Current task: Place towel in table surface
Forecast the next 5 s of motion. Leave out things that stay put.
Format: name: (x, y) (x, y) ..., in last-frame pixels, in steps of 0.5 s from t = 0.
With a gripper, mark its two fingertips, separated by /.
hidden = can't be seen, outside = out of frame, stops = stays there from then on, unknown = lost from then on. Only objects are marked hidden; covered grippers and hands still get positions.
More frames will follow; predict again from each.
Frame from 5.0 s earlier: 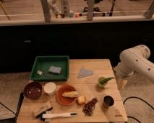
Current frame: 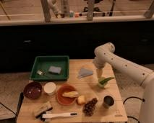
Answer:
robot's right gripper: (98, 77)/(93, 64) (97, 77)/(92, 64) (95, 76)/(90, 64) (94, 76)/(88, 64) (92, 76)/(86, 65) (91, 77)/(85, 65) (90, 77)/(84, 66) (90, 78)/(84, 67) (89, 78)/(85, 70) (88, 74)/(87, 73) (90, 73)/(89, 72)

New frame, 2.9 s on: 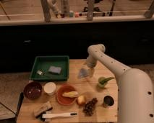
robot's right gripper: (90, 77)/(84, 66) (90, 78)/(84, 67) (89, 78)/(84, 69) (88, 75)/(86, 72) (90, 73)/(89, 72) (92, 73)/(92, 71) (92, 75)/(88, 68) (90, 76)/(84, 65) (88, 77)/(82, 65) (88, 78)/(83, 68) (86, 75)/(85, 72)

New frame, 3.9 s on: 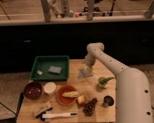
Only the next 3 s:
gray folded towel: (85, 73) (85, 73) (84, 73) (85, 73) (86, 72) (86, 72) (87, 71)
robot's right gripper: (88, 76)/(82, 65) (88, 78)/(82, 67) (87, 76)/(84, 71) (86, 74)/(86, 73) (88, 72)/(87, 71) (89, 72)/(89, 71) (90, 71)/(90, 71)

